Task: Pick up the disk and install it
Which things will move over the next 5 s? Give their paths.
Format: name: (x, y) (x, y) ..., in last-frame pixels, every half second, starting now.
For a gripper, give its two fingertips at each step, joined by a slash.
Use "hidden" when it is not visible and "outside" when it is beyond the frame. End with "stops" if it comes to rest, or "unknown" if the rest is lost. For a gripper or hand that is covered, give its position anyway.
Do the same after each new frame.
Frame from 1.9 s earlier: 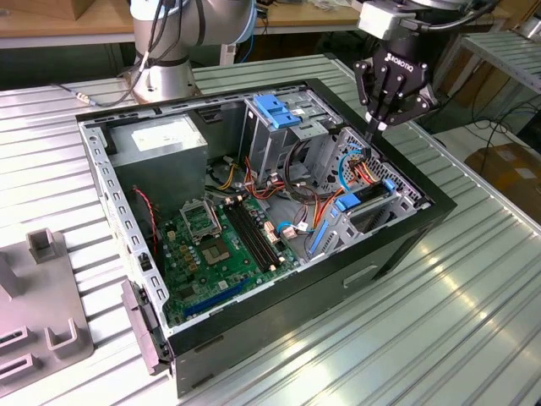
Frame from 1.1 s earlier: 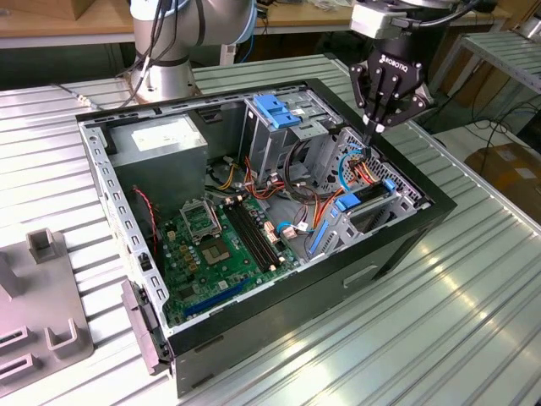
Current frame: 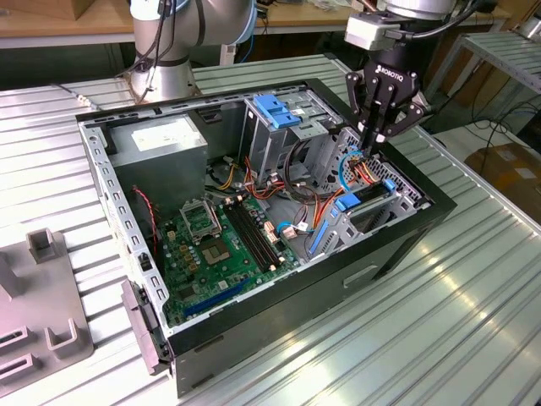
gripper: (367, 147)/(374, 151) (367, 150)/(373, 153) (368, 152)/(372, 154) (372, 159)/(375, 161) (370, 164)/(373, 166) (370, 166)/(373, 168) (369, 169)/(372, 171) (370, 172)/(373, 175) (371, 175)/(374, 177) stops

